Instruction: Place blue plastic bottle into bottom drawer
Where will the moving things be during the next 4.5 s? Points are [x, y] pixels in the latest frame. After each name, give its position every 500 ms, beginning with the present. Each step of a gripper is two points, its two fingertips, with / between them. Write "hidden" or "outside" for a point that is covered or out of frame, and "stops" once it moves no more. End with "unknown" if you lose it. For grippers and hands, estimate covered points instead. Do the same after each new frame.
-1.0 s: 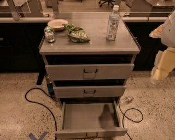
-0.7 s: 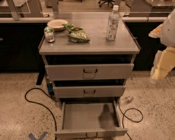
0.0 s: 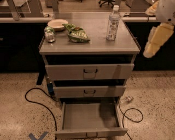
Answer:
robot gripper: [147, 55]/[146, 12] [143, 42]/[145, 6] [139, 28]/[143, 0] [136, 30]/[141, 0] [137, 29]/[144, 0] [134, 26]/[141, 0] [130, 23]/[139, 0] [125, 21]/[135, 1] [117, 24]/[129, 6] [113, 27]/[124, 10]

